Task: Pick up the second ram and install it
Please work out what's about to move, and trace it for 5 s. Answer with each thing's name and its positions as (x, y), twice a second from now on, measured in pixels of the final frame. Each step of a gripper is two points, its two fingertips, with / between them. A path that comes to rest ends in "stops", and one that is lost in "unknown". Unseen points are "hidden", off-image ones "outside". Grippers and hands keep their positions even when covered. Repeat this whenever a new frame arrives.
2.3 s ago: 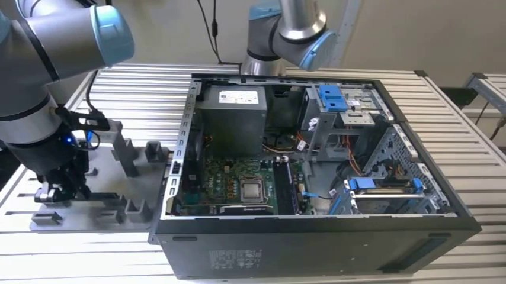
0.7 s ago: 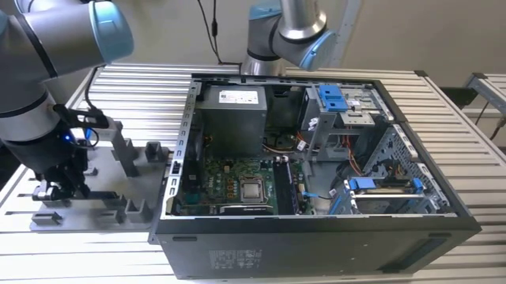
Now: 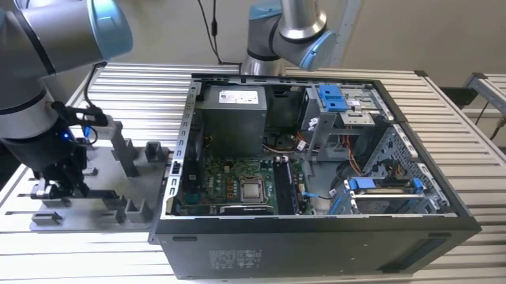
gripper: (82, 193)/(81, 195) (81, 192)/(80, 194) (80, 191)/(79, 193) (80, 190)/(79, 191) (79, 189)/(78, 191) (79, 189)/(78, 191) (79, 188)/(78, 190) (78, 187)/(77, 189) stops

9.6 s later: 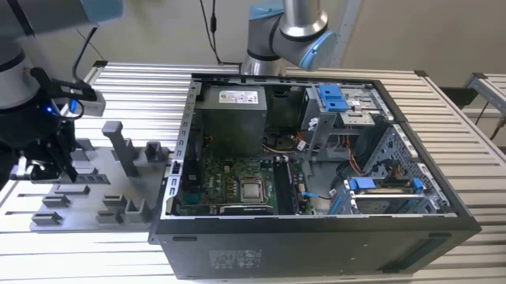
RAM stick: (70, 179) (69, 178) (69, 177) (68, 177) (67, 175) (66, 174) (65, 173) (64, 172) (62, 169) (60, 167) (59, 165)
gripper: (71, 178)/(70, 180) (70, 177)/(69, 179) (69, 176)/(68, 178) (69, 175)/(68, 177) (68, 174)/(67, 176) (67, 173)/(66, 175) (66, 171)/(65, 173) (65, 170)/(64, 172) (63, 168)/(62, 170) (61, 165)/(60, 167) (60, 163)/(59, 165)

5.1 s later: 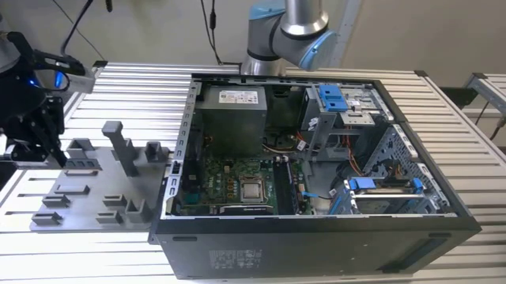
RAM stick: (58, 165) (57, 163) (56, 161) (54, 159) (51, 157) (50, 155) (48, 152) (46, 150) (43, 148) (41, 145) (39, 142)
gripper: (60, 163)/(58, 165) (58, 161)/(57, 163) (57, 159)/(56, 161) (56, 157)/(54, 159) (54, 155)/(52, 157) (52, 153)/(51, 155) (50, 150)/(49, 153) (49, 148)/(47, 150) (47, 146)/(46, 148) (45, 144)/(44, 146) (43, 141)/(42, 143)

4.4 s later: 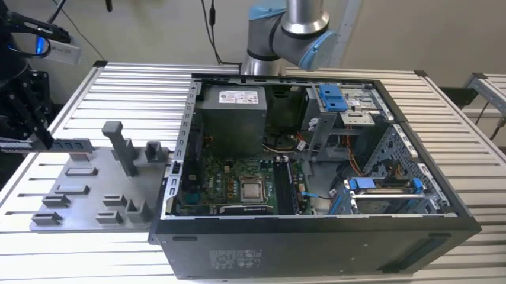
RAM stick: (41, 146) (39, 143) (37, 140) (35, 137) (33, 134) (30, 131) (27, 127) (25, 124) (24, 122) stops
gripper: (46, 144)/(44, 146) (44, 142)/(42, 144) (42, 139)/(40, 141) (39, 135)/(38, 138) (36, 131)/(35, 134) (34, 128)/(32, 130) (31, 125)/(30, 127) (29, 121)/(27, 123) (26, 118)/(24, 120) stops

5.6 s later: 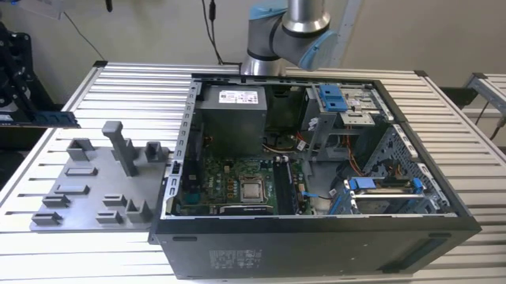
RAM stick: (25, 119) (31, 119) (36, 119) (41, 119) (48, 119) (55, 119) (61, 119) (66, 119) (72, 119) (77, 119) (89, 119)
gripper: (30, 118)/(28, 120) (36, 118)/(35, 120) (41, 118)/(39, 120) (46, 118)/(45, 120) (54, 118)/(52, 120) (60, 118)/(58, 120) (65, 118)/(64, 120) (71, 118)/(70, 120) (77, 118)/(75, 120) (84, 118)/(83, 120) (94, 118)/(93, 120)

